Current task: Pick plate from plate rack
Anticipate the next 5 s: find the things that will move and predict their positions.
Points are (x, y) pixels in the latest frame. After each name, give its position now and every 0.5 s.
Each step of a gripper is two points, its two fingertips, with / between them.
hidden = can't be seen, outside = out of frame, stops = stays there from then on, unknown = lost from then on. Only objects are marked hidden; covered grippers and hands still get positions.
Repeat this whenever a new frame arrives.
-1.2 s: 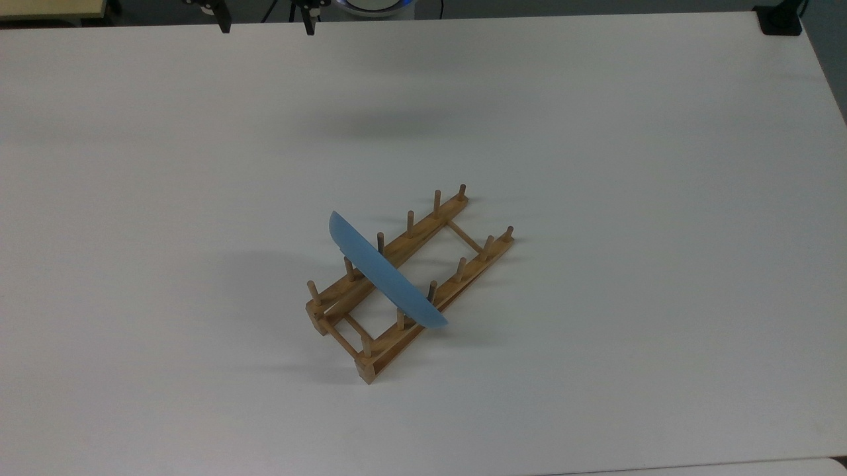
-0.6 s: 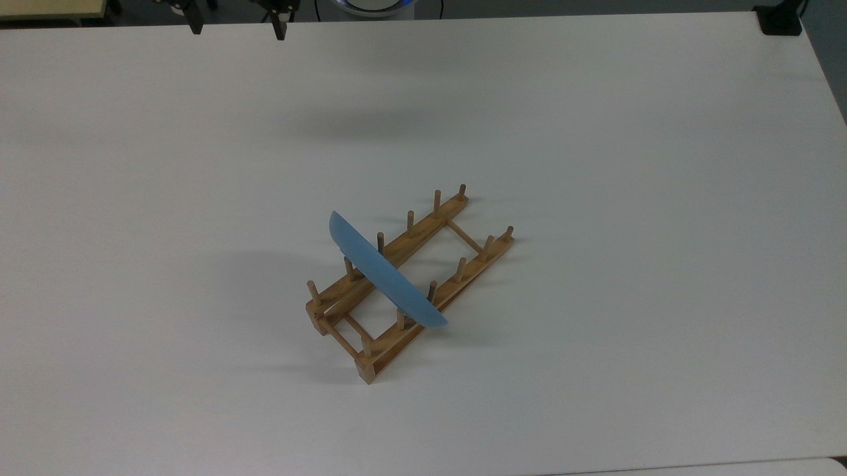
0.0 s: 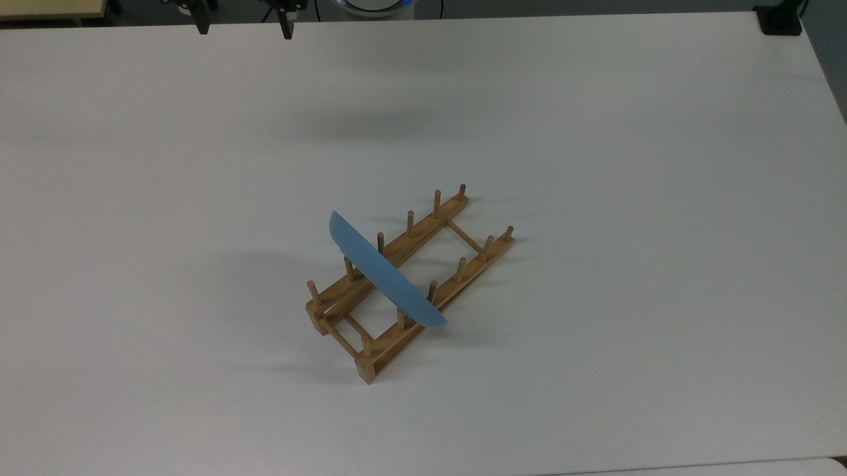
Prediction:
blue plate: (386, 271) (386, 271) (386, 271) (386, 271) (386, 271) (392, 279) (400, 288) (386, 267) (337, 201) (302, 157) (285, 138)
wooden plate rack: (406, 278) (406, 278) (406, 278) (406, 278) (406, 278) (413, 285) (423, 296) stops
gripper: (208, 30)/(285, 35) (210, 33)/(285, 37) (215, 76)/(288, 77) (280, 134)/(336, 130) (324, 226)/(363, 222) (342, 254)/(358, 253) (346, 251)/(352, 251) (330, 226)/(337, 227) (258, 149)/(266, 150) (223, 104)/(229, 104) (218, 123)/(223, 123)

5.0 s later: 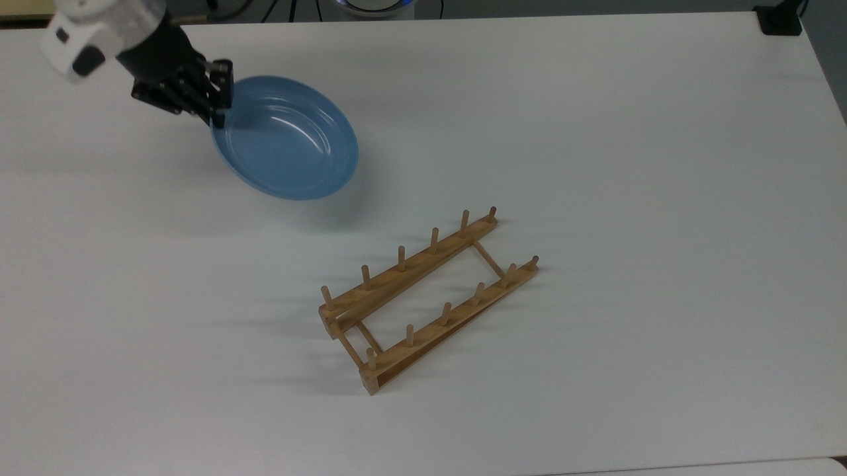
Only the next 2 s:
blue plate: (285, 138) (283, 182) (282, 200) stops
gripper: (219, 125)/(224, 124) (225, 175)/(229, 175) (214, 186)/(230, 186) (176, 176)/(226, 175) (203, 112)/(275, 119)

